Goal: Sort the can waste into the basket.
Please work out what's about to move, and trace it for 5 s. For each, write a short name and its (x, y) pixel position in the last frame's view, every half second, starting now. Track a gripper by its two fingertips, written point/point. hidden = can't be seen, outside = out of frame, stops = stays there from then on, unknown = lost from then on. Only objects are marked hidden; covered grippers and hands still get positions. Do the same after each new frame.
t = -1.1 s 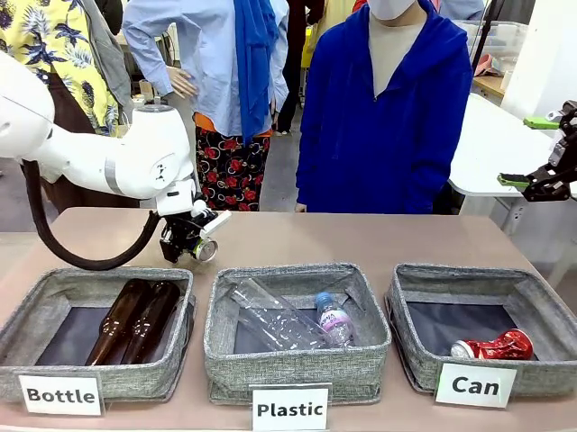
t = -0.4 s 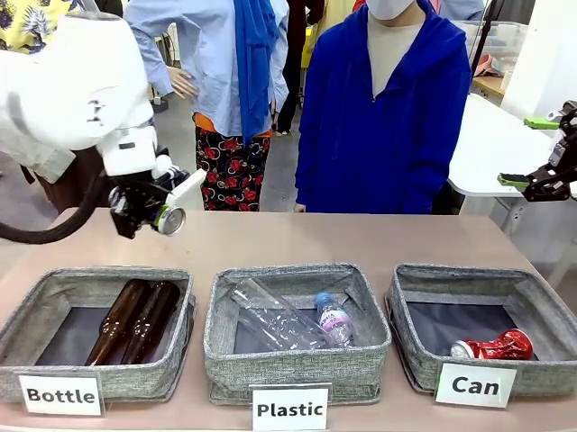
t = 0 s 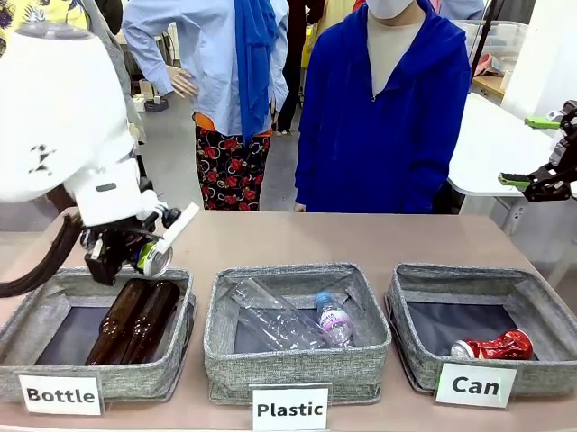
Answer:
black Pepsi can: (130, 249) (133, 250) (264, 249) (396, 249) (472, 261) (496, 274) (495, 277) (481, 322) stops
robot's left gripper: (134, 266)/(134, 266) (139, 269)/(139, 269) (287, 265)/(287, 265) (423, 245)/(423, 245) (487, 281)/(487, 281) (495, 285)/(495, 285) (504, 301)/(486, 271) (504, 301)/(485, 271) (508, 300)/(482, 264) (464, 235)/(421, 216) (324, 197)/(287, 200)
robot's right gripper: (503, 177)/(526, 124) (503, 177)/(526, 124) (575, 200)/outside outside outside outside outside outside outside outside (496, 194)/(497, 159)

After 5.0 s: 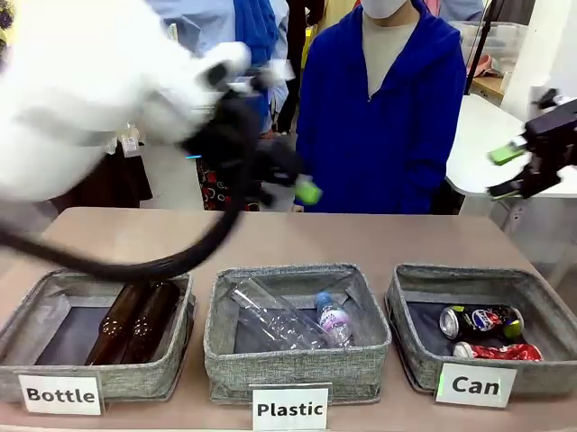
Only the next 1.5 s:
robot's left gripper: (324, 197)/(287, 200) (150, 213)/(137, 235) (118, 201)/(118, 233) (118, 202)/(116, 232)
robot's right gripper: (496, 194)/(497, 159) (421, 225)/(426, 185) (423, 219)/(435, 174) (416, 221)/(428, 176)

